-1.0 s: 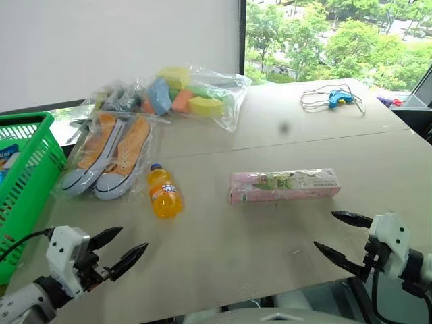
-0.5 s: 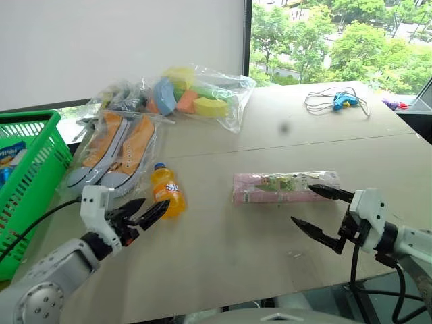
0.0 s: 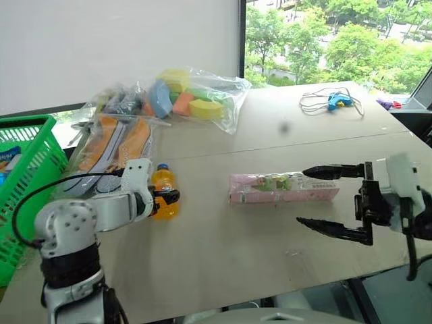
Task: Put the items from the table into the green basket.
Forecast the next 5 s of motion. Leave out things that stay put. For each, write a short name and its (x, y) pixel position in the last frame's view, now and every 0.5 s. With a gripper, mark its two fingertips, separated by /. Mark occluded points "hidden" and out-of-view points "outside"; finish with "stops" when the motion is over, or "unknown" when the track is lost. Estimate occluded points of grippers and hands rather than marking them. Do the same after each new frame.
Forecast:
orange soda bottle: (164, 192) (175, 173) (37, 123) hidden hidden hidden hidden hidden hidden hidden hidden
long pink box: (285, 187) (285, 187) (285, 187) (289, 189) (289, 189) (265, 184) (260, 183) (259, 182) (258, 179) (253, 168) (263, 162)
left gripper: (171, 192)/(180, 195) (182, 170)/(191, 171) (37, 107)/(42, 110) outside (188, 134)/(206, 144) (240, 175)/(249, 199) (253, 173)/(263, 198) (257, 170)/(266, 193) (240, 164)/(250, 182) (193, 147)/(204, 160) (190, 142)/(209, 161)
right gripper: (302, 172)/(296, 219) (297, 166)/(295, 213) (237, 116)/(232, 157) (194, 95)/(188, 138) (264, 124)/(254, 159) (300, 151)/(283, 182) (306, 152)/(287, 181) (308, 151)/(288, 181) (304, 155)/(286, 185) (294, 160)/(281, 192) (283, 161)/(274, 195)

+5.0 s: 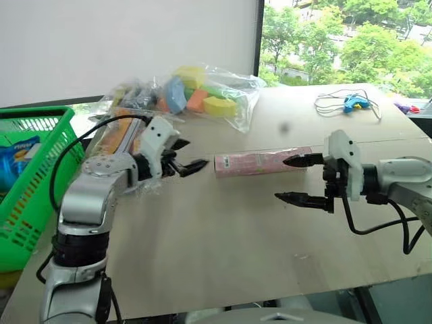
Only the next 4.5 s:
long pink box: (263, 162) (259, 161) (222, 152) (112, 120) (1, 88) hidden hidden (0, 112) (2, 165) hidden
left gripper: (190, 142)/(209, 161) (244, 150)/(256, 173) (221, 146)/(232, 170) (112, 115)/(128, 140) (3, 84)/(24, 111) outside outside outside (0, 140)/(9, 122) (172, 116)/(199, 130)
right gripper: (283, 161)/(274, 195) (293, 166)/(283, 199) (298, 166)/(285, 198) (274, 158)/(266, 194) (249, 150)/(248, 189) (231, 109)/(222, 153) (232, 96)/(218, 137) (228, 92)/(214, 133) (236, 82)/(218, 119) (316, 126)/(292, 145)

